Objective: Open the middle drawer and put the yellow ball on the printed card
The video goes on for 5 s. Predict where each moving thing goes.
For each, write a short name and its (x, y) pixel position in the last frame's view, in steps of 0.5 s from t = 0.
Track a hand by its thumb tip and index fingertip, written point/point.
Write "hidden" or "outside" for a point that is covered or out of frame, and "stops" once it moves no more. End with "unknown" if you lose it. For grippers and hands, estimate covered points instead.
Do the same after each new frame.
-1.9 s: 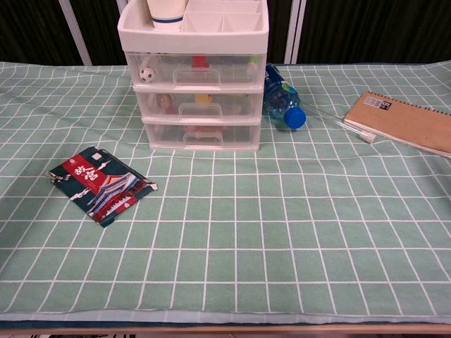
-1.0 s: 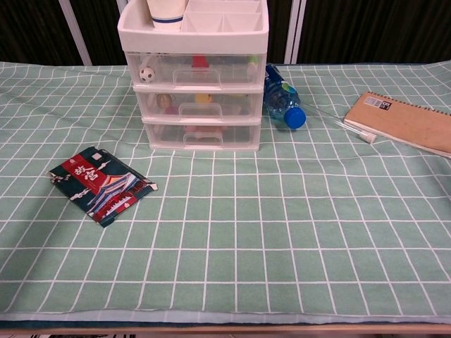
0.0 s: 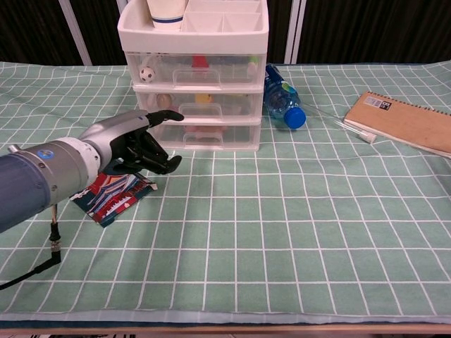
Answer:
yellow ball: (203, 98) (203, 98) (203, 98) (203, 98) (204, 97) (207, 100) (206, 107) (206, 107) (206, 107) (206, 115) (202, 129)
clear middle drawer: (200, 101) (200, 101) (200, 101) (200, 101) (202, 100) (206, 103) (206, 110) (206, 110) (206, 110) (205, 118) (200, 129)
robot hand: (180, 158)/(183, 118) (207, 151)/(203, 120) (214, 145)/(208, 118) (220, 140)/(215, 117) (228, 139)/(221, 118) (232, 143)/(227, 121) (218, 163)/(223, 141) (207, 145)/(218, 112) (187, 133)/(197, 103) (177, 135)/(187, 121) (166, 146)/(177, 140)

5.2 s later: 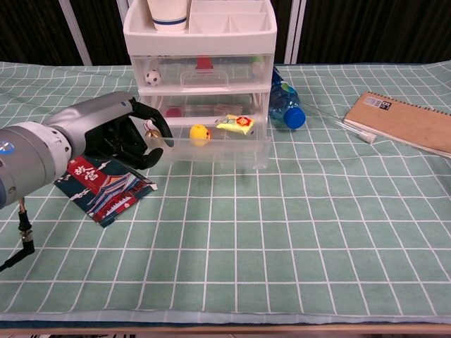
yellow ball: (199, 135) (200, 138) (201, 138) (201, 138) (201, 138) (201, 138) (201, 138) (203, 137) (199, 117) (173, 99) (93, 133)
robot hand: (161, 151)/(172, 145) (166, 135)/(177, 123) (178, 113)/(189, 88) (166, 118)/(190, 89) (176, 131)/(201, 106) (188, 145)/(211, 121) (192, 146)/(211, 128) (195, 145)/(211, 131) (190, 126)/(208, 111) (162, 109)/(183, 92) (82, 144)/(103, 125)

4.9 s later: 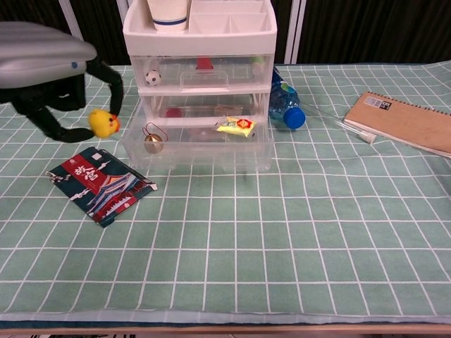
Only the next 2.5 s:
yellow ball: (104, 123) (64, 162) (71, 180) (87, 186) stops
robot hand: (92, 134)/(114, 115) (54, 171)/(74, 153) (62, 188)/(80, 171) (79, 194)/(95, 170) (73, 184)/(106, 133) outside

